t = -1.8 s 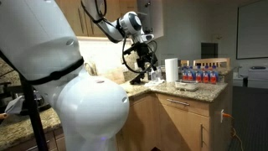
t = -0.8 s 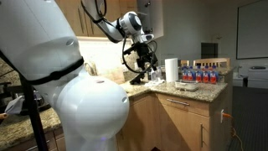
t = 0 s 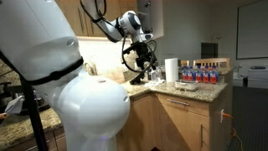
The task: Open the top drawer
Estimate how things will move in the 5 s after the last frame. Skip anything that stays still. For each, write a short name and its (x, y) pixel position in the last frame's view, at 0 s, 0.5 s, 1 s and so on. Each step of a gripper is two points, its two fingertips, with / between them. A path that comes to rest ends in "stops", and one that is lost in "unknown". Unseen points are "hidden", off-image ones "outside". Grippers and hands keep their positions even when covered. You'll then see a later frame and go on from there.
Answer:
gripper: (155, 70)/(145, 72) (156, 72)/(146, 74) (161, 81)/(150, 82) (163, 86)/(152, 88) (164, 95)/(153, 96) (164, 94)/(153, 96) (161, 99)/(150, 100) (164, 110)/(153, 111) (165, 118)/(155, 119) (172, 120)/(161, 125) (178, 122)/(170, 132)

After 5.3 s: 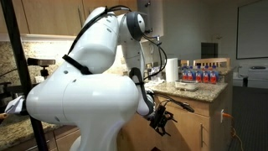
gripper: (177, 122)/(171, 134) (176, 121)/(170, 133) (174, 116)/(170, 129) (170, 113)/(168, 126) (166, 106)/(164, 117) (169, 104)/(168, 115) (169, 104)/(168, 115) (167, 102)/(167, 111) (169, 98)/(170, 106) (174, 96)/(175, 106) (174, 100)/(175, 109)

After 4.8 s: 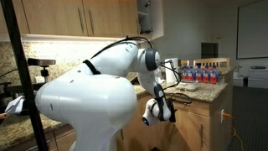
gripper: (175, 99)/(176, 109) (174, 98)/(175, 107) (177, 99)/(178, 109) (178, 101)/(179, 108) (179, 100)/(179, 103) (179, 100)/(179, 102) stops

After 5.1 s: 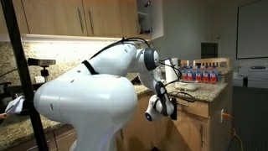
wooden drawer with metal handle: (182, 105) (181, 107) (180, 108) (178, 109) (178, 110) stops
gripper: (177, 101)/(177, 102) (176, 102)/(176, 103) (170, 106)/(170, 107) (163, 106)/(163, 108) (163, 107)/(163, 108) (163, 107)/(163, 108) (163, 107)/(162, 112) (159, 108)/(157, 117) (157, 102)/(154, 113) (153, 98)/(149, 108) (149, 86)/(143, 94)

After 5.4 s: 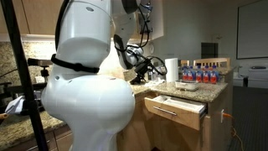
gripper: (154, 74)/(146, 80) (159, 76)/(150, 80) (161, 88)/(153, 89) (168, 91)/(161, 90) (169, 95)/(162, 93) (170, 96)/(163, 94) (172, 101)/(163, 99) (174, 104)/(165, 102) (174, 103)/(164, 101) (174, 105)/(164, 103) (174, 106)/(164, 104)

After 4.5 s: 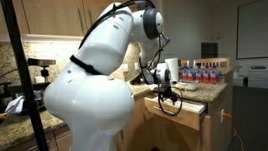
wooden drawer with metal handle: (176, 111) (176, 111) (176, 112) (175, 113) (174, 114) (172, 115) stops
gripper: (174, 106)/(164, 104) (174, 106)/(164, 104) (173, 108)/(163, 105) (171, 109)/(161, 106) (168, 111)/(158, 108) (165, 114)/(156, 110) (163, 115)/(155, 111) (164, 115)/(155, 110) (169, 105)/(160, 101) (171, 101)/(161, 98) (165, 103)/(156, 99)

